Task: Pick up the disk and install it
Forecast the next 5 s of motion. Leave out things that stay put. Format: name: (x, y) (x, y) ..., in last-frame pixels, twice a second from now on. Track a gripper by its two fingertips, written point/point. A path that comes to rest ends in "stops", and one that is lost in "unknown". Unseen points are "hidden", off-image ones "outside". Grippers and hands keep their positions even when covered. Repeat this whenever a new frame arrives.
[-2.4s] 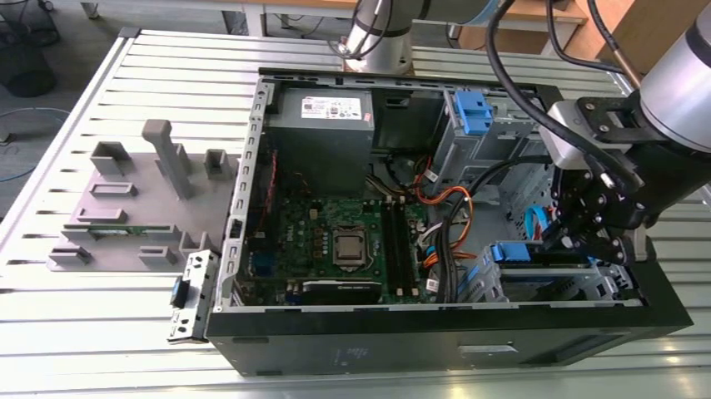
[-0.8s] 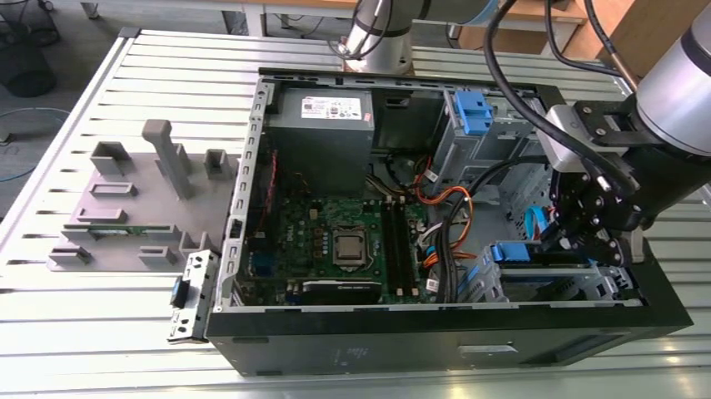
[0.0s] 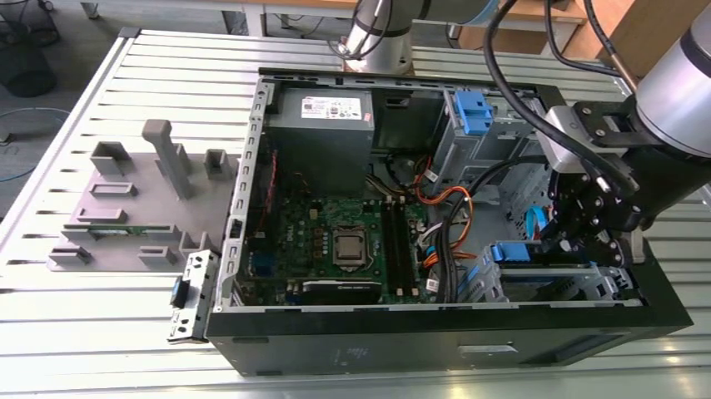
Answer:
gripper: (548, 237)/(553, 249) (551, 234)/(556, 246) (556, 229)/(561, 241) (559, 227)/(564, 239) (566, 227)/(571, 239) (571, 227)/(576, 239) (568, 227)/(574, 239) (565, 227)/(570, 239) stops

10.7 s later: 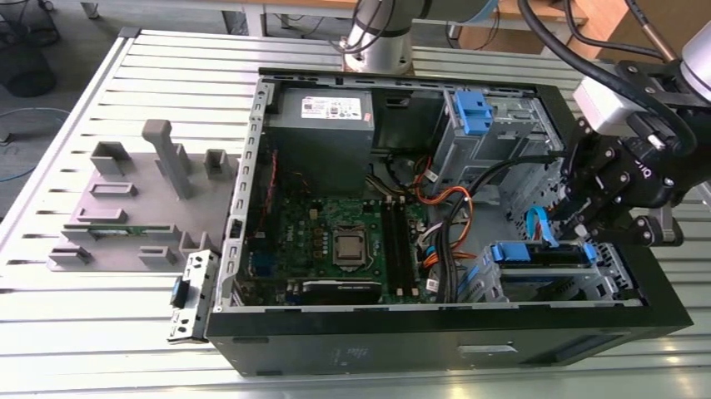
gripper: (556, 218)/(563, 235) (556, 215)/(564, 233) (561, 215)/(569, 232) (566, 214)/(574, 231) (570, 212)/(578, 230) (574, 211)/(582, 229) stops

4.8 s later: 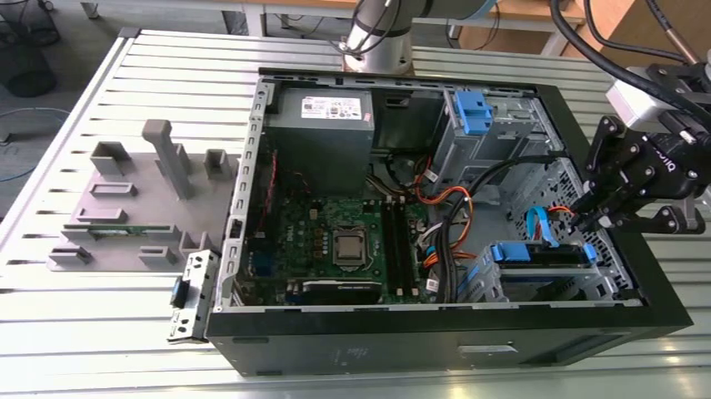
gripper: (579, 210)/(587, 227) (579, 211)/(586, 227) (581, 216)/(584, 221) (581, 216)/(584, 221) (580, 216)/(582, 221) (573, 216)/(576, 221) (573, 218)/(575, 223) (572, 220)/(574, 225) (572, 223)/(574, 228) (574, 227)/(576, 233) (576, 232)/(578, 237)

